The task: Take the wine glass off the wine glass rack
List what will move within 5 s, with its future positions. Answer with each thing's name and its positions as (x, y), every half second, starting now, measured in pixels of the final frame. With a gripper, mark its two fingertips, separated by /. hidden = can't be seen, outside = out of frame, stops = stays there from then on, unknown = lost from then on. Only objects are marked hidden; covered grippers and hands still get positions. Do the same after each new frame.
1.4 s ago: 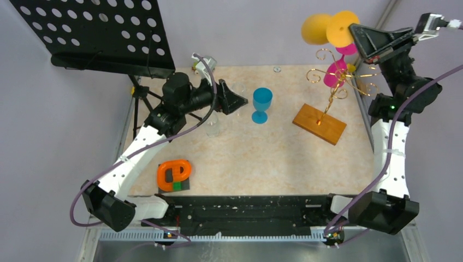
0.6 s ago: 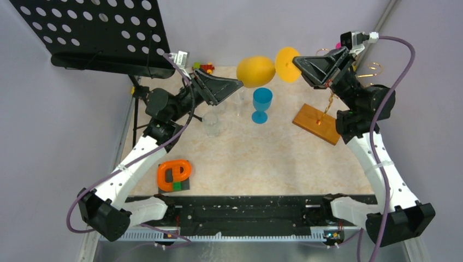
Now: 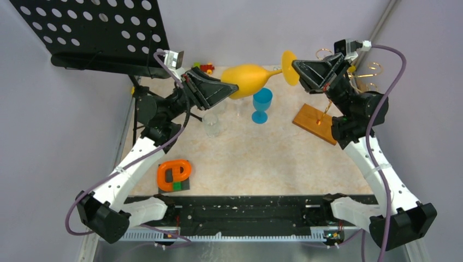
yellow wine glass: (255, 77) (248, 77) (241, 78) (237, 95) (234, 118) (233, 123) stops
robot's left gripper: (239, 85)/(238, 86) (235, 90)/(235, 90) (232, 81)/(232, 81) (245, 108)/(245, 108) (239, 123)/(239, 123) (242, 126)/(242, 126) (240, 127)/(242, 129) (236, 115)/(246, 122) (223, 95)/(244, 107) (223, 99)/(244, 110) (226, 99)/(246, 111)
robot's right gripper: (290, 63)/(290, 63) (285, 62)/(279, 66) (289, 66)/(290, 73) (309, 66)/(313, 72) (317, 69)/(322, 74) (319, 70)/(324, 75) (319, 70)/(325, 75) (319, 66)/(326, 72) (316, 53)/(328, 60) (366, 54)/(371, 62) (357, 59)/(358, 63)

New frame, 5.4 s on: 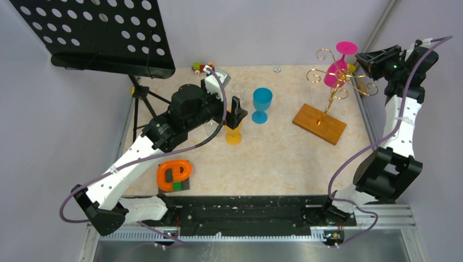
pink wine glass: (339, 67) (338, 66) (339, 67) (341, 66) (342, 61) (346, 60) (348, 64) (342, 61) (334, 51) (327, 39) (320, 32)
robot's right gripper: (357, 55)/(357, 58) (354, 48)/(355, 53) (353, 46)/(354, 51) (351, 45)/(351, 47) (353, 43)/(353, 43) (357, 42)/(357, 42) (364, 42)/(364, 42) (353, 48)/(353, 48) (345, 37)/(345, 37) (341, 29)/(341, 29) (335, 24)/(335, 24)

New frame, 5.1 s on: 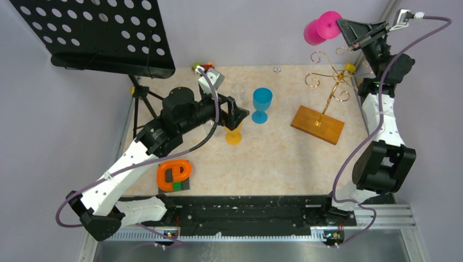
pink wine glass: (321, 29) (319, 28) (318, 43) (309, 54) (301, 62) (292, 64) (283, 70) (273, 89) (262, 108) (256, 123) (257, 127)
robot's left gripper: (230, 99)/(249, 111) (233, 97)/(251, 108) (255, 82)/(268, 89) (271, 62)/(274, 62) (273, 62)/(271, 61) (274, 69)/(273, 69) (270, 74)/(270, 74) (270, 75)/(270, 75) (266, 112)/(266, 112) (263, 128)/(263, 128) (263, 131)/(263, 131)
robot's right gripper: (337, 21)/(337, 21) (337, 19)/(337, 19) (347, 36)/(347, 36) (333, 49)/(333, 49) (333, 50)/(333, 50) (330, 51)/(330, 51) (326, 52)/(321, 55) (339, 49)/(343, 54) (344, 60)/(351, 65) (346, 63)/(353, 69) (344, 67)/(350, 73)

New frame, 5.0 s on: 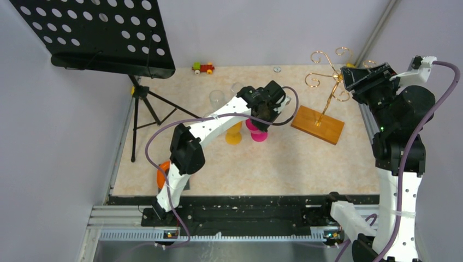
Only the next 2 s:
robot's left gripper: (263, 131)/(263, 131) (259, 127)/(267, 133) (251, 96)/(271, 108) (215, 101)/(240, 109) (164, 106)/(191, 111)
robot's right gripper: (344, 67)/(350, 73) (343, 67)/(350, 73) (337, 65)/(351, 76) (342, 70)/(359, 82) (378, 80)/(402, 96)

